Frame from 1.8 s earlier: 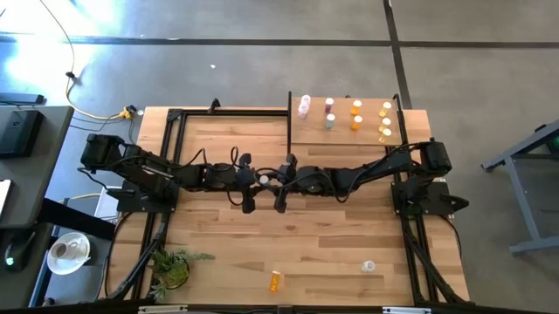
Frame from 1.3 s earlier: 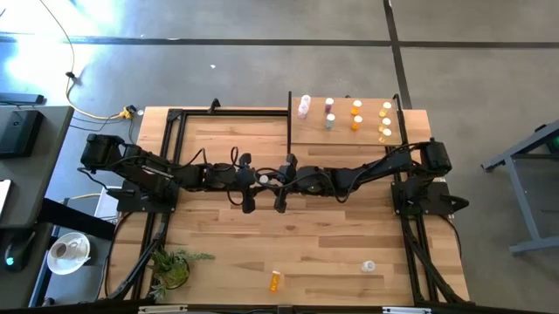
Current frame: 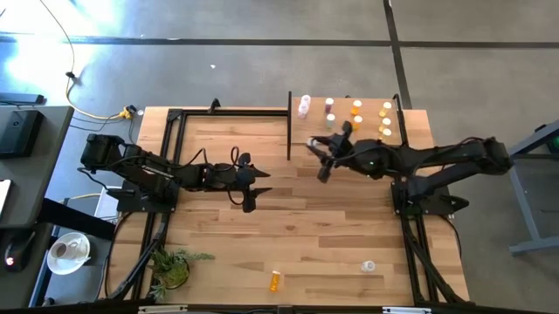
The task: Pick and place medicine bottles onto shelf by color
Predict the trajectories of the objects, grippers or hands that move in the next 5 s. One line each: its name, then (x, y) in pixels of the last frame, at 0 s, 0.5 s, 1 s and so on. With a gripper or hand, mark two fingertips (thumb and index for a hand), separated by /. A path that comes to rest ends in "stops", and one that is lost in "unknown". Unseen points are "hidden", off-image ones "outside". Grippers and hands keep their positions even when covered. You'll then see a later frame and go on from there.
teal medicine bottle: (312, 144) (319, 140) (326, 136) (331, 133) stops
robot's right gripper: (307, 145)/(310, 139) (327, 136)/(332, 132) (325, 129)/(330, 126) (325, 130)/(330, 128) (326, 130)/(331, 127) (326, 130)/(332, 127) (325, 131)/(333, 127) (325, 127)/(333, 122) (318, 166)/(323, 158) (330, 212)/(333, 204) (353, 236)/(355, 227)

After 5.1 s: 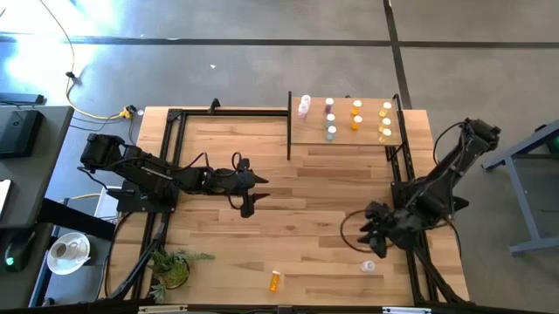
clear medicine bottle: (368, 266) (368, 266) (368, 266) (368, 266) (366, 265) (363, 260) (359, 255) (351, 252) (331, 242) (308, 221) (292, 201)
robot's right gripper: (358, 240)/(360, 231) (374, 257)/(375, 247) (377, 266)/(380, 256) (372, 274)/(375, 265) (369, 272)/(372, 263) (360, 265)/(362, 255) (356, 259)/(358, 252) (349, 256)/(352, 250) (327, 248)/(331, 241) (306, 225)/(309, 218) (291, 205)/(294, 199)

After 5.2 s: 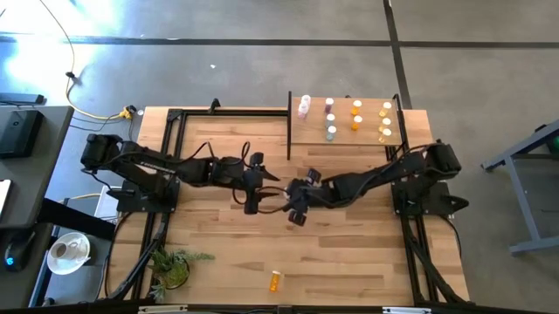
clear medicine bottle: (287, 194) hidden hidden hidden (276, 163) (283, 149) (296, 134) (304, 129) stops
robot's left gripper: (280, 182)/(279, 194) (281, 171)/(280, 183) (281, 165)/(280, 177) (281, 168)/(280, 176) (281, 166)/(280, 173) (285, 146)/(286, 154) (300, 130)/(300, 138) (307, 122)/(308, 129) (305, 121)/(307, 127) stops
robot's right gripper: (288, 199)/(291, 192) (282, 186)/(285, 179) (278, 179)/(281, 172) (277, 178)/(280, 171) (280, 175)/(285, 164) (299, 148)/(305, 137) (313, 134)/(321, 123) stops

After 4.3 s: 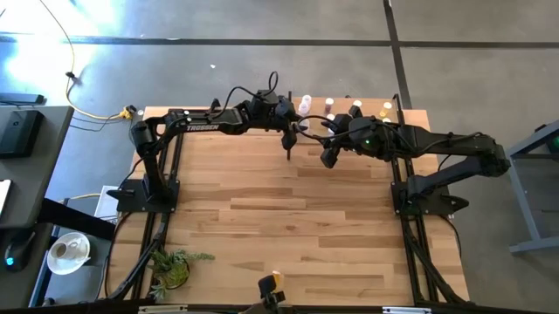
hand on the left: outside outside outside (249, 291)/(240, 279) (251, 287)/(241, 276) (254, 284)/(244, 273) (258, 287)/(248, 276) (261, 291)/(252, 281) (262, 301)/(252, 292) (261, 309)/(251, 300) (259, 311)/(248, 303)
robot's left gripper: (304, 121)/(307, 128) (305, 121)/(307, 130) (294, 98)/(299, 108) (288, 92)/(294, 102) (289, 84)/(296, 93) (290, 89)/(296, 99) (292, 94)/(298, 104) (295, 100)/(300, 110) (291, 105)/(296, 115) (295, 117)/(299, 127) (293, 112)/(297, 123)

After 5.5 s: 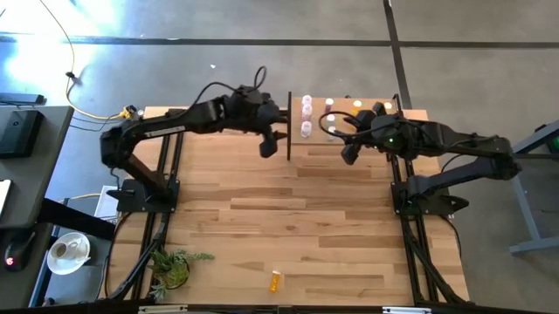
robot's left gripper: (288, 122)/(290, 134) (276, 146)/(277, 157) (263, 163)/(264, 174) (250, 186)/(250, 198) (249, 177)/(249, 189) (246, 160)/(248, 172) (236, 140)/(241, 151) (231, 131)/(237, 141) stops
robot's right gripper: (335, 130)/(343, 120) (353, 144)/(363, 136) (347, 170)/(355, 164) (327, 184)/(333, 176) (308, 211)/(312, 202) (291, 230)/(298, 223) (274, 258)/(284, 252) (272, 273)/(283, 273) (268, 287)/(280, 288) (270, 281)/(282, 282) (270, 288)/(281, 289)

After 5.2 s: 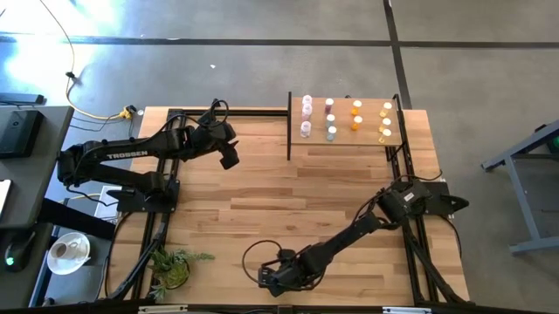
orange medicine bottle: hidden hidden hidden (264, 249) (269, 228) (269, 208) (263, 196) (258, 189) (258, 186) (261, 183) (266, 175)
robot's left gripper: (232, 130)/(237, 141) (232, 130)/(237, 141) (237, 138)/(241, 149) (246, 152)/(247, 163) (257, 163)/(254, 175) (262, 174)/(255, 187) (262, 184)/(253, 197) (268, 180)/(261, 194) (267, 182)/(263, 191) (268, 181)/(265, 188) (271, 166)/(270, 172)
robot's right gripper: (272, 287)/(283, 288) (278, 283)/(284, 283) (272, 274)/(276, 273) (266, 256)/(270, 254) (269, 233)/(274, 229) (271, 213)/(275, 209) (265, 199)/(269, 193) (260, 192)/(263, 186) (260, 190)/(263, 184) (261, 190)/(266, 180) (284, 178)/(290, 166)

